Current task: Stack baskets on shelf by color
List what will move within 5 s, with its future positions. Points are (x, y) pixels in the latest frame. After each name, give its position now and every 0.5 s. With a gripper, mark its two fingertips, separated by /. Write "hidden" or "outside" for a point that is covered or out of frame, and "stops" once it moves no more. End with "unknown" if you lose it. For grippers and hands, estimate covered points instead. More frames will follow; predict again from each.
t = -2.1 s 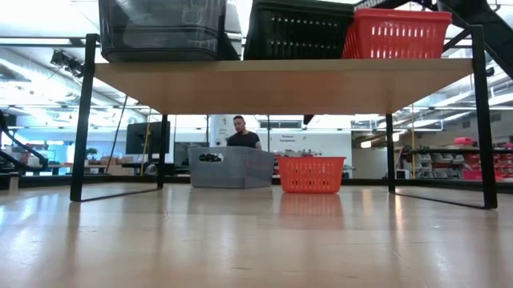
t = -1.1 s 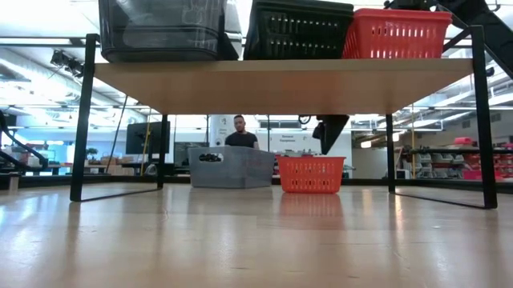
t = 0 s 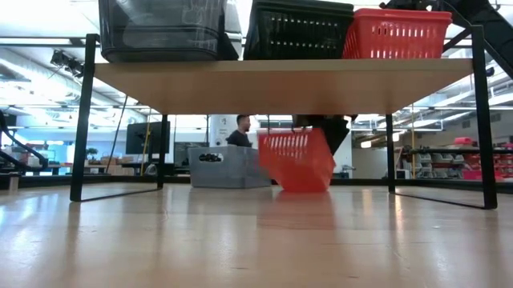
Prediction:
red slotted basket: (297, 161) (311, 174) (317, 174) (320, 164) hidden hidden hidden (388, 6) (393, 14) (397, 22) (398, 24)
robot's right gripper: (324, 153)/(319, 159) (324, 156)/(321, 161) (323, 160)/(321, 163) (328, 153)/(327, 154) (319, 88)/(319, 88) (345, 27)/(345, 27) (360, 3)/(359, 4) (379, 19)/(378, 20) (361, 13)/(355, 23) (329, 29)/(329, 35) (281, 19)/(281, 25)

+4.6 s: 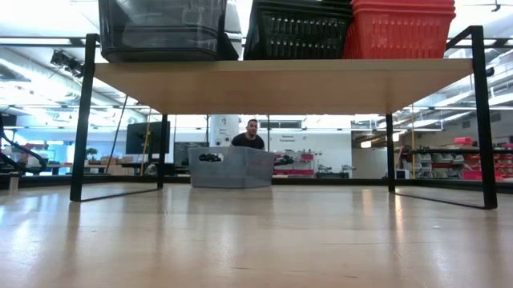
robot's left gripper: outside outside (237, 4)/(242, 4) (211, 59)/(214, 57) (218, 103)/(218, 102) (219, 111)/(223, 106) (222, 135)/(227, 131) (219, 148)/(225, 145) (214, 151)/(220, 148) (214, 161)/(220, 159) (209, 167)/(215, 167)
robot's right gripper: (310, 22)/(310, 28) (283, 31)/(285, 35) (267, 37)/(270, 40) (270, 9)/(273, 12) outside (265, 2)/(269, 4) (265, 9)/(269, 12) stops

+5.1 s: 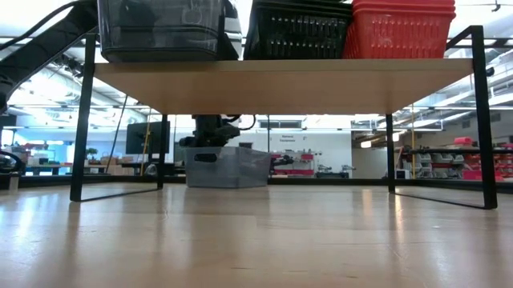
gray plastic bin: (227, 167) (230, 152) (233, 137) (236, 122) (227, 72) (218, 22) (204, 0) hidden hidden hidden hidden
robot's left gripper: (209, 167)/(214, 167) (211, 167)/(211, 167) (216, 161)/(216, 161) (226, 123)/(227, 123) (228, 89)/(228, 89) (224, 44)/(224, 44) outside outside outside outside outside
robot's right gripper: (264, 8)/(268, 11) (264, 8)/(268, 11) (264, 8)/(268, 11) (265, 11)/(268, 13) (266, 13)/(269, 15) (266, 14)/(269, 16) (265, 13)/(268, 16) (268, 16)/(270, 21) (269, 13)/(269, 18) (271, 11)/(271, 14) outside

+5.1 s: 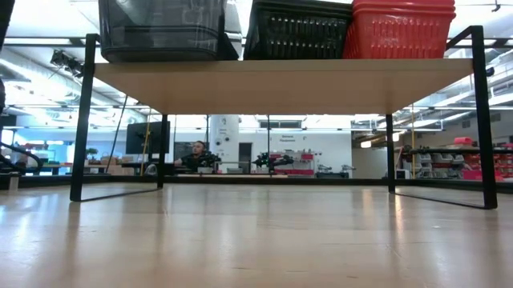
gray plastic bin: hidden (200, 0) (178, 8) (163, 18) stops
robot's left gripper: outside outside outside (134, 7)/(135, 7) (131, 8)/(138, 4) (139, 16)/(148, 11) (145, 9)/outside (152, 12)/(159, 4) outside outside outside
robot's right gripper: outside outside outside outside outside outside outside outside outside outside (268, 8)/(268, 8)

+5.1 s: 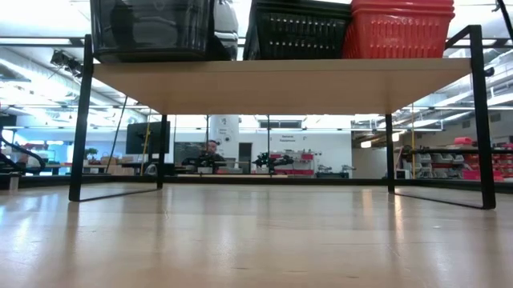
black slotted basket stack: (298, 30) (297, 30) (281, 28) (277, 27) stops
robot's right gripper: (268, 7)/(268, 7) (256, 28)/(256, 28) (237, 12)/(237, 12) (230, 8)/(230, 8) outside outside outside outside (383, 16)/(383, 16) outside outside

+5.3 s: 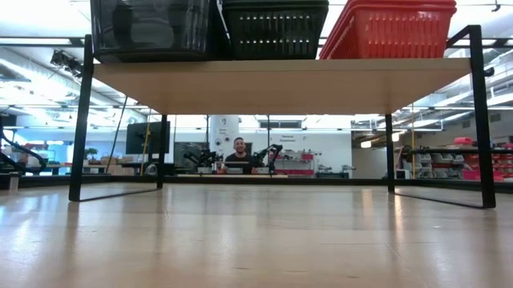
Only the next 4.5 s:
robot's right gripper: outside outside (370, 16)/(370, 16) (341, 15)/(341, 15) (357, 31)/(357, 31) (379, 39)/(379, 39) (389, 45)/(389, 45) (390, 45)/(390, 45) (392, 39)/(392, 39) outside

